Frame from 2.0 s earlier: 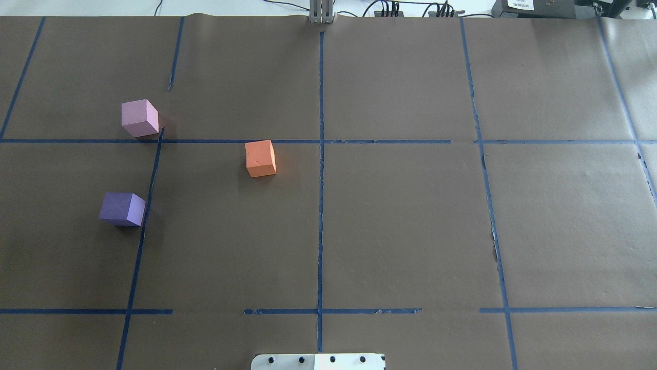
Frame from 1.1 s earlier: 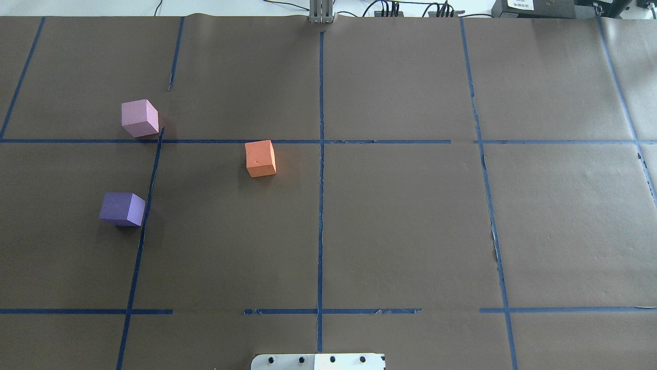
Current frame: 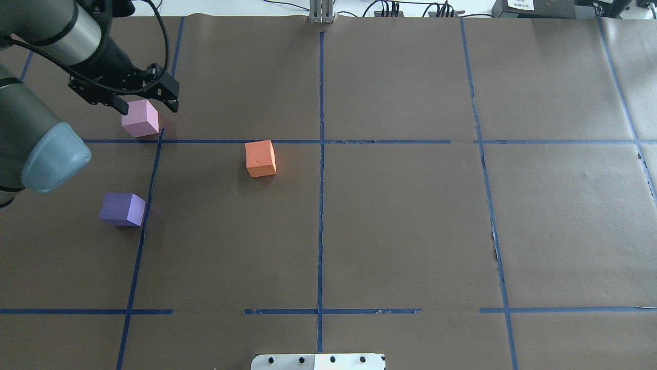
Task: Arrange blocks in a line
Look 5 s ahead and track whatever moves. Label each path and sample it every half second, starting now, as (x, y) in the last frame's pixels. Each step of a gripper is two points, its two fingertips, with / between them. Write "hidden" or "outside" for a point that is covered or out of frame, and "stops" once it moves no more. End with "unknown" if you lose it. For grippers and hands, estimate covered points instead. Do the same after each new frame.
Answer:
orange block: (261, 158) (261, 158) (261, 158) (261, 158) (261, 158) (261, 158) (261, 158) (256, 151) (213, 140) (158, 131) (145, 140)
robot's left gripper: (130, 111)/(176, 109) (188, 134)/(232, 128) (208, 147)/(251, 140) (226, 154)/(265, 149) (237, 150)/(275, 146) (239, 156)/(276, 153) (246, 158)/(274, 155) (246, 146)/(267, 143) (210, 130)/(232, 130) (145, 127)/(168, 129) (119, 140)/(141, 140)

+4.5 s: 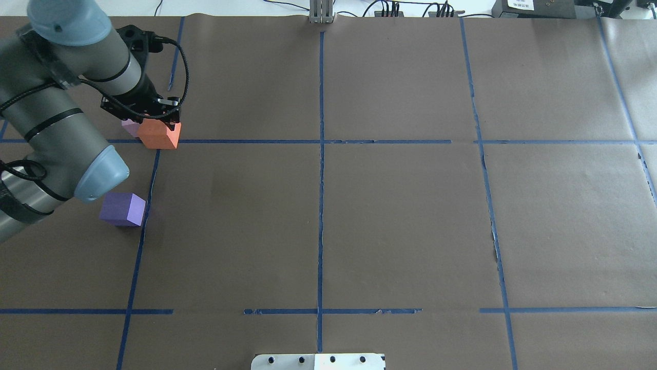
orange block: (159, 131) (146, 139) (134, 147) (126, 153) (126, 155) (129, 157) (133, 160) stops
robot's left gripper: (150, 126)/(173, 128) (120, 139)/(142, 140) (119, 145)/(141, 145) (115, 151)/(135, 150) (115, 153)/(135, 152) (117, 152)/(137, 152) (121, 156)/(142, 156) (113, 157)/(150, 156) (114, 146)/(152, 147) (47, 84)/(91, 94) outside

